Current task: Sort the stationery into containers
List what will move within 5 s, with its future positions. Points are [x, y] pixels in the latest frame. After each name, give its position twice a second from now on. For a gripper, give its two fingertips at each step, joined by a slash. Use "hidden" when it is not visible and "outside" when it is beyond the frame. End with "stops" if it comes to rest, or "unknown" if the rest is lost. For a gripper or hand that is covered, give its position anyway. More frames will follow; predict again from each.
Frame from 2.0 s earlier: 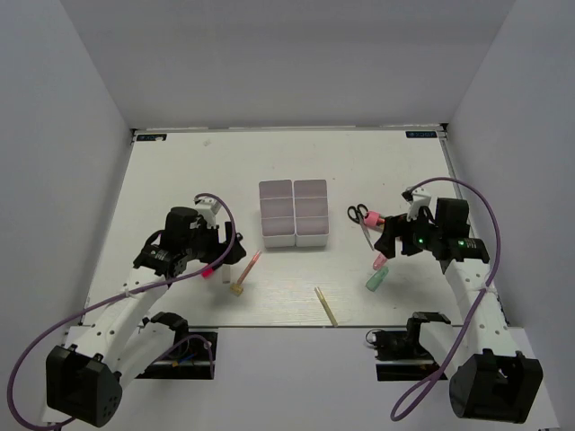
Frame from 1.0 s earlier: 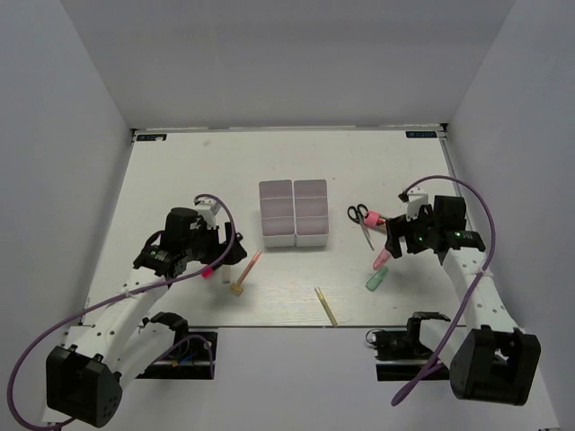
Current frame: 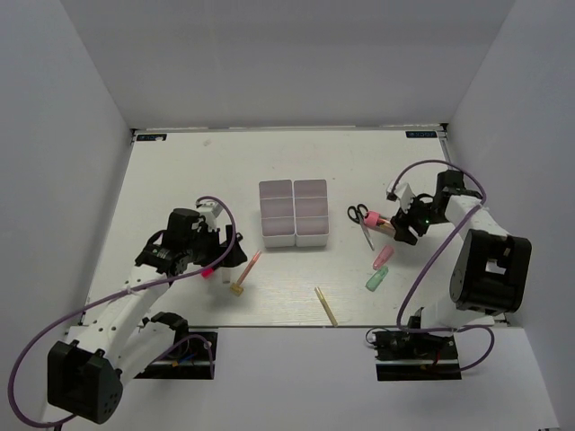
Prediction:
pencil tube with pink cap: [382, 224] [381, 224] [381, 224] [389, 210] [399, 186] [357, 181] [319, 176] [315, 184] [313, 189] stops
robot's right gripper: [396, 239]/[405, 221] [395, 243]/[401, 231] [393, 239]/[399, 229] [408, 218]/[414, 205] [411, 197]/[413, 181] [365, 187]/[367, 170] [330, 185]/[331, 169] [327, 189]/[329, 174] [327, 193]/[329, 178] [315, 191]/[316, 175] [313, 189]/[315, 164]

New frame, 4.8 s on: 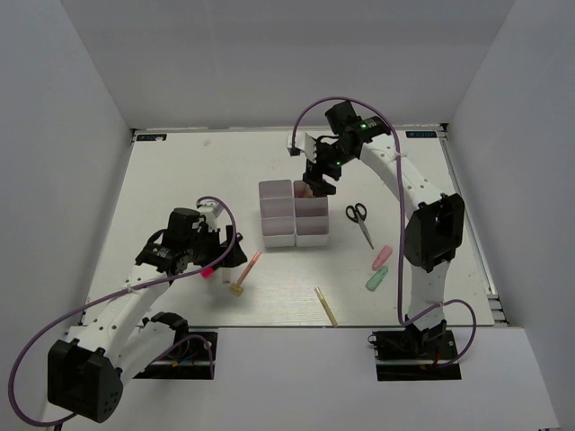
black-handled scissors: [360, 223] [360, 223] [360, 223] [360, 223] [360, 222] [359, 222] [362, 169] [321, 151] [285, 163] [275, 161] [276, 165]
robot's left gripper: [221, 257]/[245, 258] [233, 258]/[233, 258] [222, 258]/[246, 258] [222, 258]/[246, 259] [221, 259]/[246, 259] [221, 259]/[246, 259] [221, 258]/[245, 259] [220, 258]/[245, 259] stops
robot's right gripper: [314, 194]/[316, 169] [343, 168]/[343, 167] [366, 217]/[369, 215] [362, 206]/[369, 203] [364, 206]/[369, 204] [367, 205]/[367, 205] [375, 158]/[375, 158] [325, 116]/[325, 116] [285, 142]/[285, 142] [278, 139]/[278, 139] [278, 133]/[278, 133]

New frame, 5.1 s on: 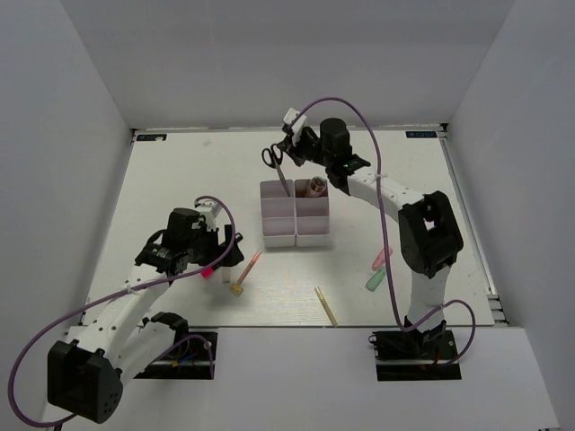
black-handled scissors: [277, 167] [279, 169] [275, 187] stops
translucent pink correction tape: [383, 258] [383, 258] [383, 258] [383, 258] [383, 258] [383, 258] [383, 258] [383, 258] [385, 258] [388, 257] [357, 195]
robot's left gripper: [217, 255]/[242, 257] [217, 256]/[242, 257] [217, 256]/[242, 257] [219, 255]/[243, 257] [220, 253]/[245, 255] [212, 259]/[225, 259] [203, 260]/[230, 260] stops
robot's right gripper: [279, 144]/[279, 144] [280, 148]/[280, 148] [282, 161]/[285, 154] [320, 138]/[342, 117] [369, 223]/[393, 207] [387, 248]/[391, 248] [379, 261]/[398, 266] [377, 258]/[393, 265] [382, 257]/[395, 262] [386, 257]/[393, 259] [353, 189]/[358, 186]

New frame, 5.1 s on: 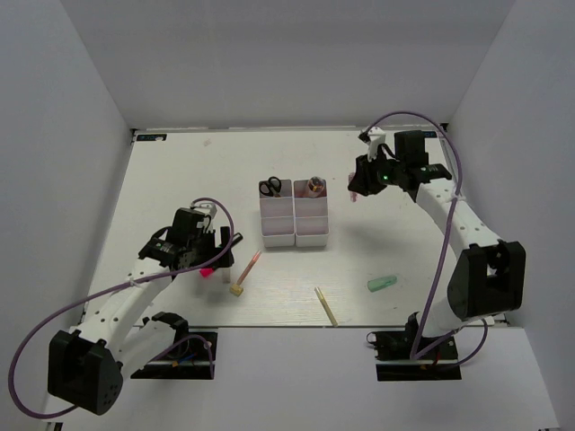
translucent pink correction tape: [353, 187] [324, 196] [312, 201] [312, 204] [311, 209] hidden hidden hidden hidden hidden hidden
robot's right gripper: [350, 187]/[355, 184] [319, 201]/[319, 194] [308, 205]/[308, 198] [309, 210]/[309, 203] [310, 214]/[309, 202] [315, 206]/[316, 199] [366, 273]/[368, 248] [386, 300]/[383, 288] [381, 303]/[372, 283] [379, 287]/[372, 269] [377, 276]/[377, 276]

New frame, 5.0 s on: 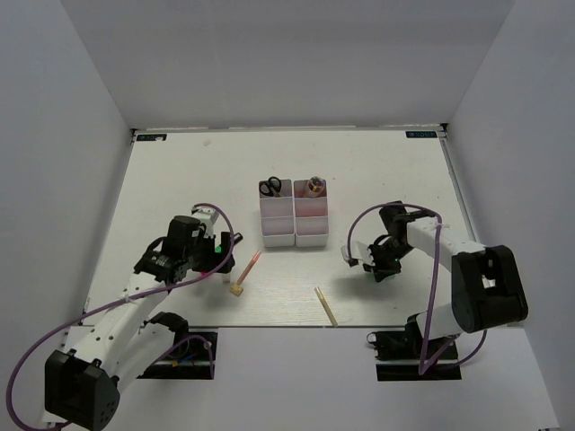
translucent green correction tape: [380, 277] [344, 209] [318, 208] [310, 204] [308, 209] hidden hidden hidden hidden hidden hidden
black highlighter with green cap: [226, 245] [226, 245] [226, 245] [226, 245] [226, 245] [226, 245] [226, 245] [225, 245] [222, 245] [231, 219] [269, 207]
black highlighter with pink cap: [217, 264] [217, 264] [217, 264] [217, 264] [217, 264] [217, 264] [217, 264] [217, 264] [228, 269] stops
robot's left gripper: [207, 259]/[233, 262] [207, 260]/[233, 262] [206, 261]/[233, 264] [206, 261]/[233, 264] [206, 261]/[233, 264] [205, 257]/[230, 260] [215, 239]/[234, 244] [223, 237]/[236, 242] [224, 240]/[231, 243] [226, 214]/[234, 215] [267, 199]/[274, 201]
robot's right gripper: [377, 276]/[377, 276] [340, 212]/[341, 206] [309, 213]/[309, 207] [308, 208]/[309, 202] [307, 212]/[308, 201] [318, 208]/[324, 192] [346, 255]/[347, 255] [349, 250]/[350, 249] stops

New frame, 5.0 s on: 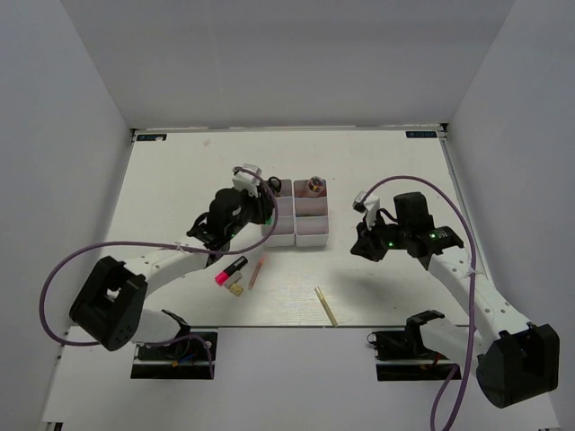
black highlighter with green cap: [269, 207] [281, 199] hidden hidden [281, 213] stops
black highlighter with pink cap: [231, 270] [231, 270] [231, 270] [231, 270] [231, 270] [231, 270] [231, 270] [230, 271] [225, 262] [246, 224] [283, 194]
robot's left gripper: [267, 199]/[275, 201] [280, 185]/[288, 188] [269, 199]/[283, 203] [271, 202]/[271, 202] [219, 261]/[234, 266] [223, 268]/[242, 274] [227, 262]/[243, 266] [233, 264]/[241, 266] [224, 255]/[232, 257] [241, 217]/[249, 217] [280, 183]/[287, 185]

